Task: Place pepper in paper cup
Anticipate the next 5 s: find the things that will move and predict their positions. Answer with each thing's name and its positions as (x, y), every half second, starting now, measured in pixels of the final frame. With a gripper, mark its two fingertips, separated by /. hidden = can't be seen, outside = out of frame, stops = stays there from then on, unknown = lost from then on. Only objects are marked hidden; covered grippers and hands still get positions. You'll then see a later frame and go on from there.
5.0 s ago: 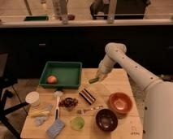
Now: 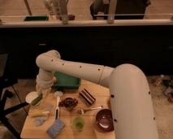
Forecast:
green pepper: (37, 100) (37, 100) (36, 100) (36, 101) (35, 101) (34, 101) (33, 100) (32, 100) (31, 99) (29, 99) (28, 98)
robot's right gripper: (42, 97)/(41, 96) (42, 97)/(41, 96) (41, 98)/(40, 97) (40, 98)/(39, 98) (40, 98)/(39, 98) (39, 98)/(38, 97) (38, 97)/(36, 96) (35, 95)/(34, 94) (33, 94)/(32, 94) (31, 94)/(30, 93) (32, 95)/(31, 94)

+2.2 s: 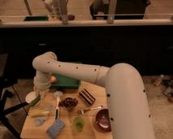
green pepper: (35, 101) (34, 100) (33, 100) (31, 99) (30, 99) (29, 98) (29, 98) (31, 98) (33, 98) (35, 98) (38, 98)
white paper cup: (33, 99) (33, 99) (33, 99) (33, 99) (33, 99) (33, 99) (34, 99) (35, 98) (36, 98) (37, 97) (38, 97)
robot's right gripper: (40, 98)/(39, 97) (39, 97)/(38, 97) (37, 96)/(36, 95) (35, 95)/(34, 94) (33, 94)/(31, 94) (31, 94)/(30, 93) (32, 96)/(31, 95) (36, 99)/(30, 95) (39, 100)/(30, 95) (41, 101)/(33, 95) (42, 99)/(37, 96)

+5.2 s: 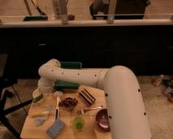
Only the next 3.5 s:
green pepper: (38, 98) (40, 97) (35, 96) (33, 94) (31, 92) (28, 93) (26, 93) (26, 94)
white paper cup: (39, 97) (31, 98) (32, 96) stops
robot's right gripper: (42, 97)/(41, 96) (44, 96)/(43, 95) (40, 95)/(38, 94) (39, 92)/(38, 92) (36, 91)/(35, 90) (33, 91)/(31, 90) (31, 92)/(29, 91) (35, 96)/(25, 90)

